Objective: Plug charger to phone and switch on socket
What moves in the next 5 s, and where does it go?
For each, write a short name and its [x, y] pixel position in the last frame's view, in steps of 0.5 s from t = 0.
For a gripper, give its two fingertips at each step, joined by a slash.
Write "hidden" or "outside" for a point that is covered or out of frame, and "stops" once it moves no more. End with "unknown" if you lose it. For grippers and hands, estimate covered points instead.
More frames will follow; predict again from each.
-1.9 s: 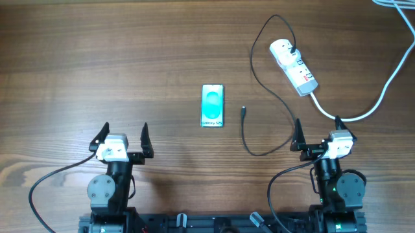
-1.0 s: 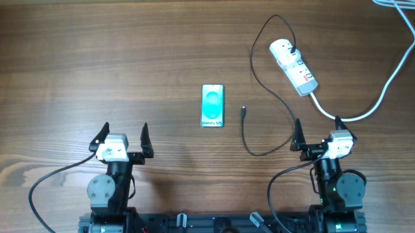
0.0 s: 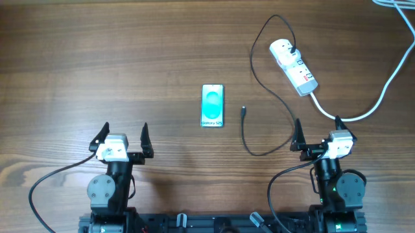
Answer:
robot's left gripper: [109, 123]/[145, 124] [109, 123]/[145, 124] [141, 119]/[175, 144] [128, 71]/[165, 93] [175, 78]/[210, 77] [198, 104]/[227, 106] [198, 103]/[227, 103] [196, 107]/[225, 106] [201, 108]/[229, 109] [196, 108]/[225, 108] [199, 109]/[223, 108]

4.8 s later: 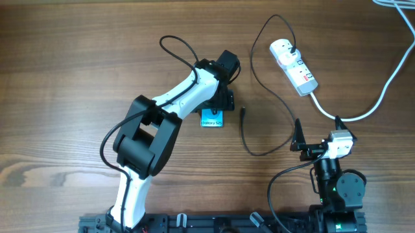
blue-screen smartphone: [212, 106] [211, 105] [210, 104] [212, 109] [213, 118] [211, 122] [209, 122] [203, 119] [204, 100] [197, 70] [195, 63]
robot's left gripper: [198, 108]/[224, 108] [201, 109]/[222, 108] [201, 112]/[222, 111] [199, 106]/[219, 100] [203, 123]/[224, 121] [199, 123]/[228, 121] [199, 124]/[223, 123] [198, 125]/[217, 124] [195, 107]/[214, 97] [196, 76]/[199, 56] [195, 74]/[195, 51]
robot's right gripper: [298, 120]/[335, 117] [298, 120]/[335, 117] [298, 120]/[335, 117] [298, 120]/[335, 117] [298, 120]/[335, 117] [298, 120]/[335, 117] [298, 120]/[335, 117] [298, 120]/[335, 117] [298, 120]/[335, 117] [293, 120]/[317, 119] [286, 118]/[301, 125]

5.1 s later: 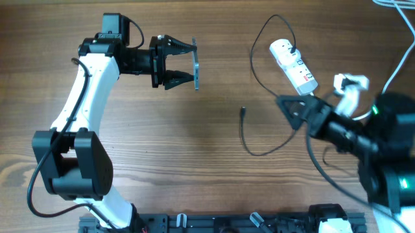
blue-screen smartphone: [195, 63] [195, 63] hidden [199, 63] [200, 65] [201, 66] [183, 62] [169, 61] [168, 61] [168, 61] [178, 59]
black charger cable: [268, 91] [268, 91] [268, 91] [268, 91] [268, 91] [268, 91] [268, 91] [268, 91] [268, 91] [268, 91] [259, 90]
robot's left gripper: [195, 74]/[195, 51] [195, 75]/[196, 52] [195, 75]/[196, 52] [194, 74]/[194, 48] [194, 67]/[194, 50] [194, 63]/[194, 56] [183, 59]/[183, 59] [166, 61]/[166, 61] stops
robot's right gripper: [279, 100]/[299, 109] [178, 87]/[218, 77] [182, 71]/[204, 68] [195, 68]/[196, 68] [198, 66]/[198, 67] [193, 65]/[194, 66] [188, 50]/[222, 71] [235, 114]/[252, 115] [238, 117]/[250, 118] [240, 118]/[248, 118] [243, 122]/[243, 122]

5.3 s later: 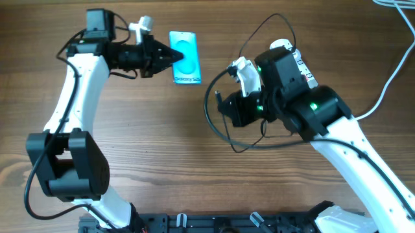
blue-screen smartphone: [185, 58] [200, 56] [200, 56] [201, 55] [201, 55] [201, 55] [200, 55] [200, 61] [202, 81] [209, 101] [209, 103]
black charger cable: [252, 89] [246, 89] [243, 87] [243, 87] [243, 87] [243, 87] [242, 87] [242, 88] [241, 92] [249, 98] [253, 98]
robot's left gripper: [182, 57]/[182, 57] [198, 55]/[198, 55] [197, 55]/[197, 55] [198, 54]/[198, 54] [198, 55]/[198, 54] [198, 55]/[198, 54] [198, 55]/[198, 55] [198, 56]/[198, 56] [199, 76]/[199, 76] [207, 103]/[208, 103] [191, 107]/[201, 102]
robot's right gripper: [220, 108]/[221, 108] [207, 109]/[207, 109] [203, 104]/[203, 104] [204, 101]/[205, 101] [202, 101]/[203, 101] [203, 101]/[203, 101] [201, 100]/[202, 99] [201, 87]/[205, 86] [242, 77]/[273, 83] [265, 84]/[297, 94] [268, 87]/[301, 97]

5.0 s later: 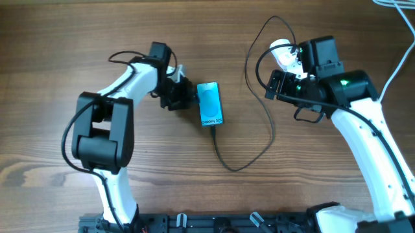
robot's left gripper: [188, 106]/[198, 102] [143, 75]/[173, 67] stops
robot's right gripper: [269, 88]/[302, 98] [317, 53]/[343, 68] [317, 49]/[344, 63] [307, 60]/[332, 73] [303, 61]/[326, 76] [302, 61]/[324, 77] [300, 62]/[323, 77] [299, 62]/[322, 77] stops

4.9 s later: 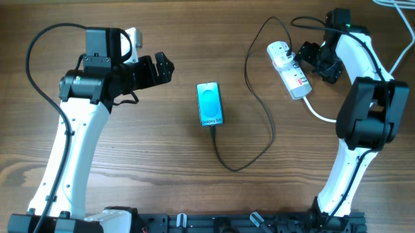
robot's right gripper: [298, 64]/[322, 79] [297, 66]/[321, 81] [297, 70]/[321, 85] [296, 65]/[320, 80] [295, 65]/[319, 80] [296, 67]/[320, 82] [295, 65]/[319, 80] [294, 66]/[318, 81] [293, 70]/[317, 85] [293, 69]/[327, 82] [318, 104]/[353, 117]

